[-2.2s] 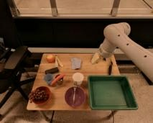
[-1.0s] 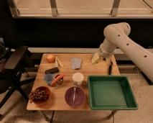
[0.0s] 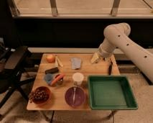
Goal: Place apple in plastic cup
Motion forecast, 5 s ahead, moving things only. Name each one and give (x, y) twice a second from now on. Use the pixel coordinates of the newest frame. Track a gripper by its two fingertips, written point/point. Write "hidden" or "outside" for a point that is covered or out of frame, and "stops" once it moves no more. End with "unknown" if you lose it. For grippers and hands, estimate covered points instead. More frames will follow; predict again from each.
robot's right gripper: (108, 62)/(93, 65) (97, 60)/(83, 63) (96, 60)/(82, 64) (88, 61)/(75, 65) (77, 58)/(64, 63) (76, 58)/(64, 62) (73, 55)/(61, 59) (67, 55)/(55, 58) (67, 55)/(55, 58) (61, 54)/(51, 58) (59, 55)/(49, 58)

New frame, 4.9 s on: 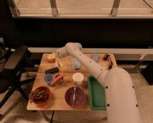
robot's right gripper: (60, 55)/(50, 58) (59, 55)/(49, 58) (59, 55)/(49, 59) (58, 55)/(49, 59) (59, 55)/(50, 59) (60, 54)/(51, 59) (60, 55)/(52, 61) (60, 55)/(52, 61) (58, 54)/(49, 60) (56, 54)/(48, 60) (55, 55)/(47, 61)

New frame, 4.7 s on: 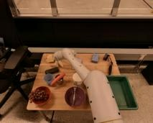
red-yellow apple: (50, 59) (49, 59) (49, 59) (50, 57) (50, 55) (49, 55) (48, 56) (45, 58) (41, 65) (40, 72) (44, 74)
robot's right gripper: (56, 54)/(48, 61) (54, 55)/(47, 62) (51, 57)/(48, 60) (52, 56)/(51, 57) (53, 53)/(52, 53) (50, 54)/(50, 54) (50, 55)/(49, 55) (49, 56)/(49, 56) (44, 64)/(43, 65) (43, 69)/(42, 71) (48, 70)/(43, 78)

